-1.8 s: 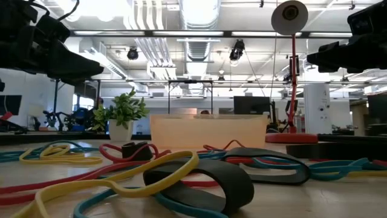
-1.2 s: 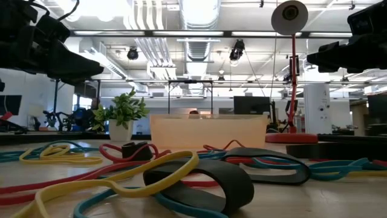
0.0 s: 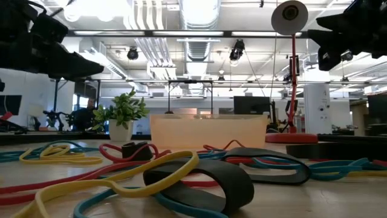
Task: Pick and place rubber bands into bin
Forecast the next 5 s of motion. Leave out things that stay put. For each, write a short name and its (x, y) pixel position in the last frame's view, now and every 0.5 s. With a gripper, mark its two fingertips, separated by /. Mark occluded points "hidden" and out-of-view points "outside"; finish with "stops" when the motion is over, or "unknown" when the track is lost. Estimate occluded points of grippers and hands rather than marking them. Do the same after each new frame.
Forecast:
wide black rubber band: (339, 151) (339, 151) (339, 151) (339, 151) (339, 151) (339, 151) (339, 151) (339, 151) (339, 148) (319, 125) (258, 88)
robot's left gripper: (102, 79)/(98, 78) (102, 79)/(98, 78) (104, 33)/(99, 26) outside (131, 29)/(125, 23) (133, 50)/(126, 44) (132, 52)/(124, 46) stops
robot's right gripper: (312, 25)/(305, 34) (316, 29)/(307, 39) outside/(287, 1) outside (282, 38)/(276, 46) (307, 100)/(299, 105) (298, 133)/(290, 135) (298, 149)/(293, 149) (295, 156)/(294, 155) (254, 89)/(254, 89) (223, 43)/(223, 43)

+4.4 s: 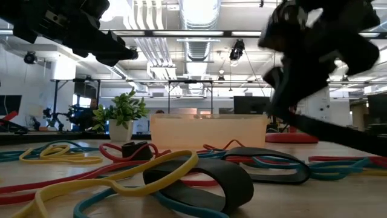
wide black rubber band: (331, 132) (270, 95) (232, 82) (228, 105) (226, 119) hidden hidden hidden hidden hidden hidden
robot's left gripper: (133, 54)/(126, 49) (134, 53)/(126, 48) (134, 52)/(127, 47) (131, 59)/(124, 54) (132, 58)/(124, 53) (124, 75)/(117, 71) (105, 100)/(100, 94) (75, 129)/(69, 123) (72, 146)/(66, 142) stops
robot's right gripper: (266, 110)/(266, 110) (226, 40)/(226, 40) (221, 77)/(221, 77) (225, 107)/(225, 107) (227, 104)/(228, 103) (228, 95)/(224, 99) (240, 65)/(232, 72) (256, 37)/(249, 42) (263, 27)/(258, 31) (264, 34)/(260, 37) (265, 35)/(261, 38)

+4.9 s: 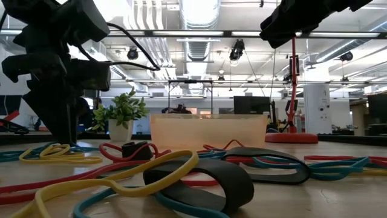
teal rubber band: (64, 148) (65, 148) (95, 114) (125, 79) (155, 45) (167, 66) (179, 86) hidden hidden hidden hidden
yellow rubber band: (60, 156) (63, 156) (70, 155) (77, 154) (85, 153) stops
yellow rubber band: (61, 153) (61, 153) (68, 152) (76, 152) (83, 152) stops
teal rubber band: (15, 156) (17, 156) (25, 156) (32, 155) (40, 155) stops
robot's left gripper: (71, 146)/(67, 143) (75, 143)/(75, 143) (101, 116)/(101, 116) (134, 55)/(134, 55) (155, 7)/(155, 7) (165, 19)/(165, 19) (182, 62)/(182, 62) (184, 86)/(184, 86) (177, 98)/(178, 98) (157, 97)/(156, 96) (114, 106)/(110, 103)
robot's right gripper: (265, 36)/(261, 38) (265, 36)/(261, 38) (264, 36)/(261, 39) (263, 38)/(260, 40) (263, 38)/(260, 40) (259, 32)/(256, 35) (259, 31)/(256, 34) (260, 34)/(257, 36) (259, 33)/(257, 36) (264, 45)/(262, 47) (263, 50)/(260, 52)

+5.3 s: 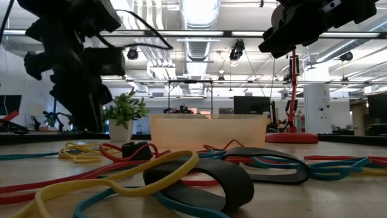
yellow rubber band: (85, 153) (85, 153) (87, 152) (89, 151) (110, 128) (136, 100) (161, 71) (176, 94) (181, 110) hidden hidden
robot's left gripper: (100, 134)/(97, 132) (101, 138)/(99, 137) (99, 149)/(97, 149) (107, 142)/(107, 142) (126, 96)/(126, 96) (150, 30)/(150, 30) (169, 40)/(169, 40) (178, 78)/(178, 78) (178, 90)/(178, 90) (179, 86)/(181, 85) (171, 60)/(169, 57)
robot's right gripper: (262, 49)/(259, 51) (262, 49)/(259, 51) (264, 53)/(261, 55) (266, 58)/(263, 60) (266, 59)/(263, 61) (265, 57)/(262, 59) (261, 50)/(258, 52) (259, 47)/(256, 49) (260, 48)/(257, 50) (260, 49)/(257, 51) (267, 72)/(264, 74)

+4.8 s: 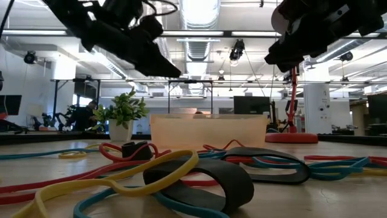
red rubber band: (226, 147) (226, 147) (226, 147) (226, 147) (226, 147) (226, 147) (226, 147) (226, 148) (226, 148) (229, 144) (224, 113)
robot's left gripper: (178, 74)/(178, 72) (160, 46)/(156, 42) (146, 68)/(142, 65) (144, 60)/(140, 56) (138, 57)/(135, 54) stops
robot's right gripper: (268, 61)/(266, 63) (262, 101)/(259, 103) (239, 119)/(238, 121) (234, 129)/(236, 131) (237, 133)/(241, 135) (241, 140)/(245, 141) (239, 140)/(243, 141) (233, 149)/(238, 149) (236, 150)/(239, 150) (234, 136)/(234, 136) (225, 93)/(225, 93)

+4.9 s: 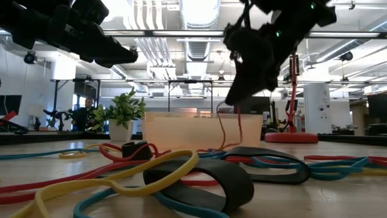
yellow rubber band: (86, 151) (86, 151) (86, 151) (86, 151) (86, 151) (86, 151) (86, 151) (86, 151) (87, 151) (98, 131) (127, 79)
teal rubber band: (47, 154) (47, 154) (47, 154) (47, 154) (47, 154) (47, 154) (47, 154) (47, 154) (47, 154) (54, 149) (65, 150)
red rubber band: (227, 127) (212, 59) (208, 51) (205, 81) hidden hidden hidden hidden hidden hidden hidden
robot's left gripper: (137, 58)/(133, 55) (137, 59)/(133, 55) (137, 58)/(134, 55) (137, 58)/(134, 55) (137, 58)/(134, 55) (116, 80)/(109, 74) (114, 122)/(107, 120) (106, 147)/(99, 148) (101, 149)/(101, 149) (116, 111)/(116, 111) (140, 30)/(140, 30)
robot's right gripper: (228, 104)/(228, 104) (210, 35)/(210, 35) (208, 23)/(208, 23) (212, 60)/(212, 60) (217, 82)/(220, 81) (227, 75)/(223, 75) (237, 72)/(232, 72) (243, 80)/(238, 81) stops

